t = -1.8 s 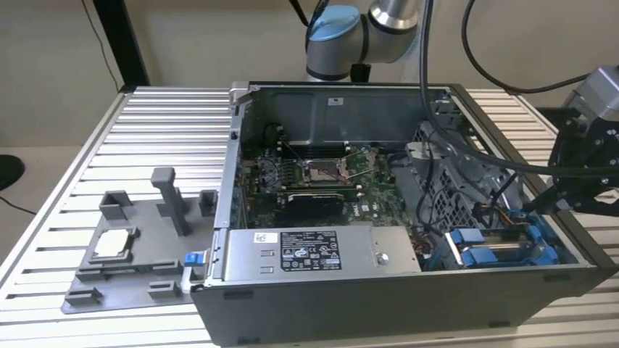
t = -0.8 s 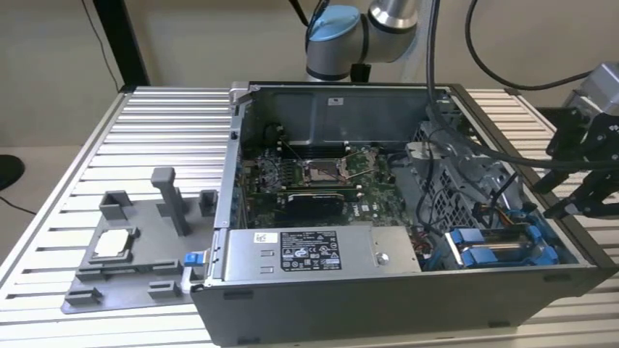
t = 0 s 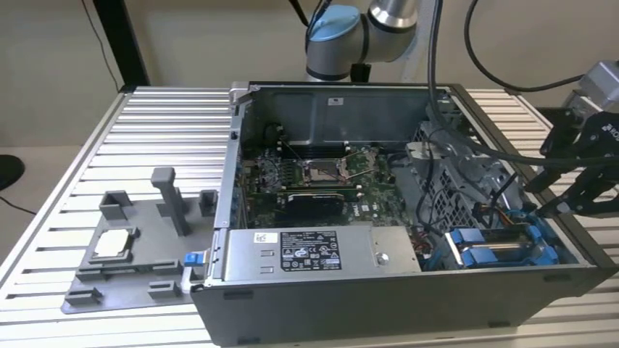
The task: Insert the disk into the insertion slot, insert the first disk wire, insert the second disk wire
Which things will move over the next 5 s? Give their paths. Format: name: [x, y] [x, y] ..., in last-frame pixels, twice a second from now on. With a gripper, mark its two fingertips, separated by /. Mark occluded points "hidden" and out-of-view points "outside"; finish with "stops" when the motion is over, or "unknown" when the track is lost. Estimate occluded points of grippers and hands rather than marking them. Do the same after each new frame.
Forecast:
gripper: [531, 167]/[563, 224] [530, 168]/[561, 225] [528, 170]/[559, 226] [527, 170]/[558, 227] [527, 171]/[557, 227] [527, 171]/[557, 227] [533, 203]/[533, 203] [533, 203]/[533, 203] [532, 202]/[532, 202] [522, 201]/[522, 201] [517, 199]/[517, 199]

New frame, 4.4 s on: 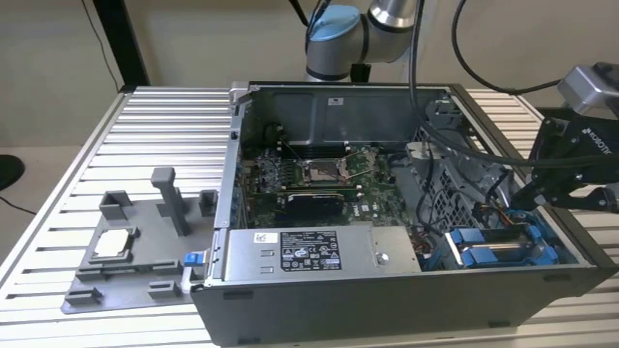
black disk wire with blue connector: [497, 198] [496, 199] [495, 200] [494, 201] [493, 203] [491, 204] [490, 204] [489, 205] stops
gripper: [524, 201]/[524, 201] [518, 200]/[518, 200] [509, 199]/[509, 199] [504, 202]/[504, 202] [511, 209]/[511, 209] [518, 211]/[518, 211] [513, 213]/[513, 213] [513, 213]/[513, 213] [511, 215]/[511, 215] stops

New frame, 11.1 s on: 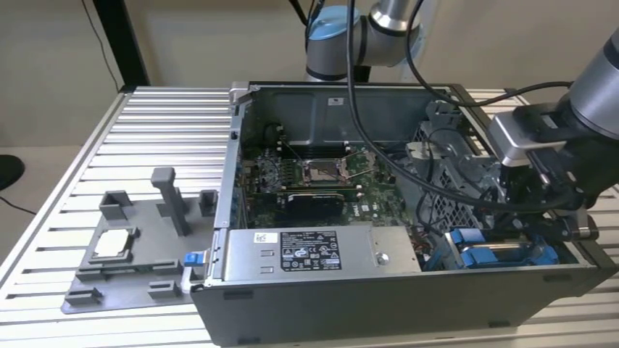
gripper: [507, 221]/[507, 221] [507, 222]/[507, 222] [507, 223]/[507, 223] [507, 223]/[507, 223] [507, 223]/[507, 223] [507, 224]/[507, 224] [506, 225]/[506, 225] [505, 227]/[505, 227] [504, 227]/[504, 227] [504, 227]/[504, 227] [495, 201]/[523, 249]

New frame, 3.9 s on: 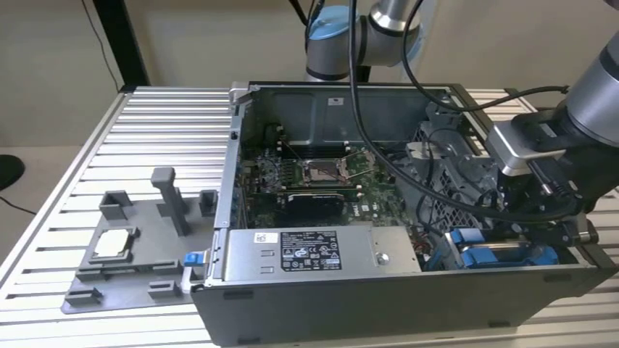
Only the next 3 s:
gripper: [504, 227]/[504, 227] [504, 227]/[504, 227] [504, 227]/[504, 227] [494, 191]/[530, 252] [500, 182]/[538, 243] [506, 171]/[546, 234] [510, 164]/[552, 227]

